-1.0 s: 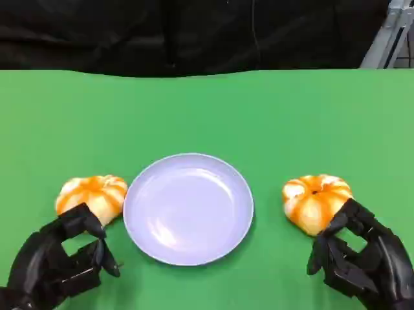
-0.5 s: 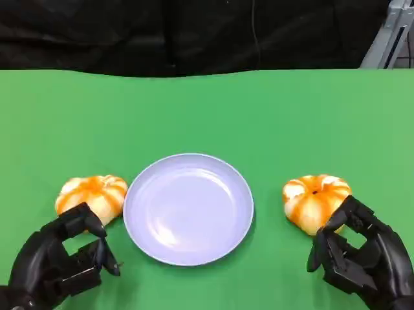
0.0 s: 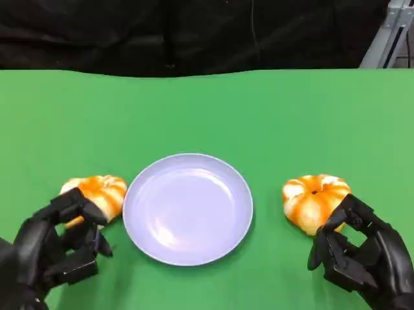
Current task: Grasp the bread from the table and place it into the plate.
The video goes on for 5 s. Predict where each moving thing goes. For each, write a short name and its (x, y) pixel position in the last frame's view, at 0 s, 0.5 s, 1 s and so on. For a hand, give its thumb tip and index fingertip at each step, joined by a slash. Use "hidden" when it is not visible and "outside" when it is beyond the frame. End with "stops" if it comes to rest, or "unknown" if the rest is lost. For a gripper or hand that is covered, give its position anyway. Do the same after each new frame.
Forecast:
orange-striped bread roll: (92, 201) (92, 201) (92, 201) (93, 201) (94, 201) (89, 197) (102, 160) (160, 163) (182, 188) (190, 192) (192, 183)
left robot hand: (94, 232)/(103, 222) (105, 225)/(98, 168) (98, 234)/(94, 170) (98, 236)/(102, 183) (100, 232)/(103, 183) (98, 222)/(92, 181) (103, 190)/(101, 143) (155, 191)/(164, 149) (173, 214)/(186, 173) (177, 226)/(197, 180) (176, 232)/(201, 173)

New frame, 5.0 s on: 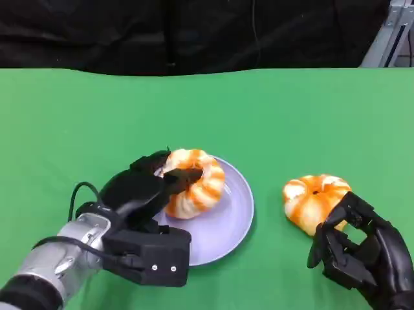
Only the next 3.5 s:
orange-striped bread roll: (192, 183) (196, 185) (223, 180) (227, 174) stops
left robot hand: (176, 232)/(201, 173) (191, 229)/(197, 174) (194, 227)/(206, 179) (192, 210)/(204, 181) (170, 198)/(188, 187) (125, 232)/(132, 226) (115, 245)/(120, 238) (109, 253)/(113, 245)

